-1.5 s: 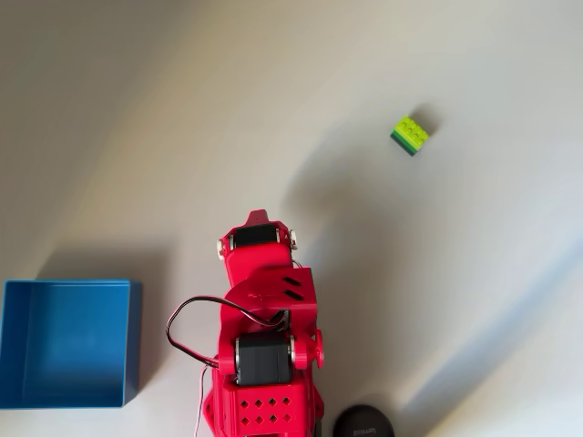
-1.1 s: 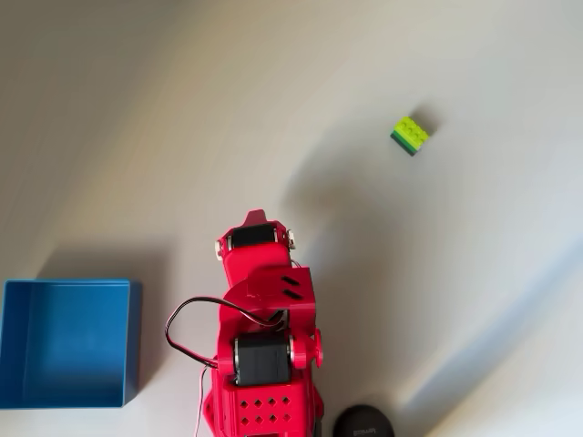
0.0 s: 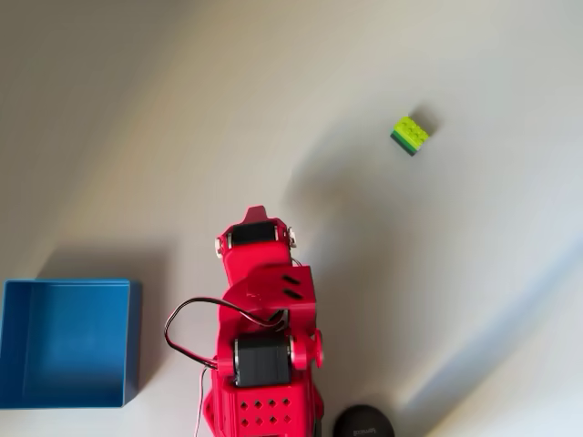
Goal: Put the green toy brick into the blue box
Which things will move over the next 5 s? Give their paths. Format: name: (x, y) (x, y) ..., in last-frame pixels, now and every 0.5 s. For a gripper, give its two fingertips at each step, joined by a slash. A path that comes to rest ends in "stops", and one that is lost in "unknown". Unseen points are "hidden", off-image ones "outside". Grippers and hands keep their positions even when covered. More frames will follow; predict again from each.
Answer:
red robot gripper: (256, 207)/(257, 216) (269, 181)/(269, 192) (341, 150)/(337, 165) (422, 129)/(411, 151) (427, 124)/(409, 158) (422, 123)/(405, 154) (420, 124)/(406, 151) (419, 125)/(407, 147) (408, 119)/(399, 138) (362, 85)/(356, 106) (234, 106)/(237, 127)

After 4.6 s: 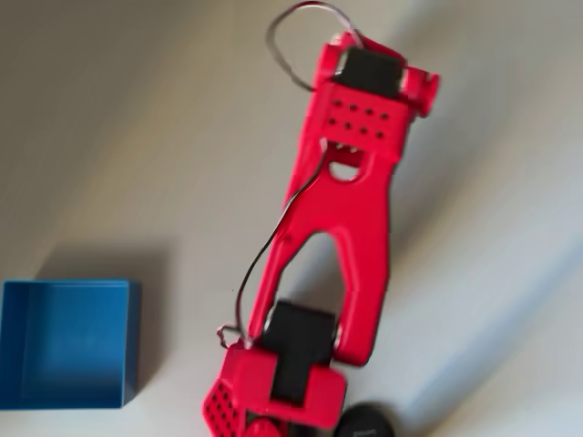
green toy brick: hidden hidden hidden (38, 288) (65, 307) (76, 319) (89, 342) hidden (92, 342) stops
red robot gripper: (355, 80)/(351, 102) (215, 119)/(220, 139) (74, 218)/(89, 232) (26, 280)/(47, 292) (50, 303)/(70, 316) (59, 314)/(80, 328) (56, 302)/(99, 329) (77, 210)/(110, 241) (215, 111)/(222, 148) (240, 137)/(244, 163) (256, 162)/(258, 179)

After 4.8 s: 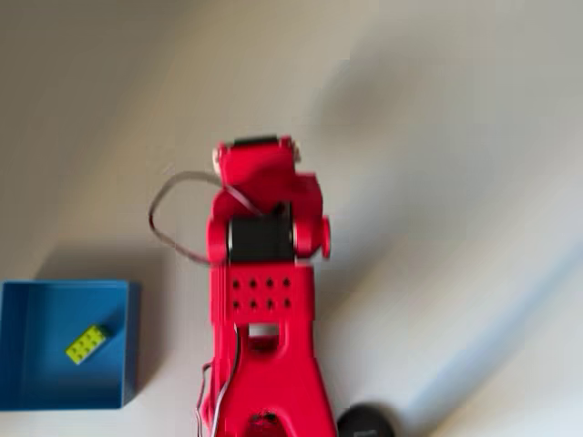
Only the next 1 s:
red robot gripper: (257, 155)/(259, 173) (254, 176)/(256, 191) (252, 198)/(253, 209)

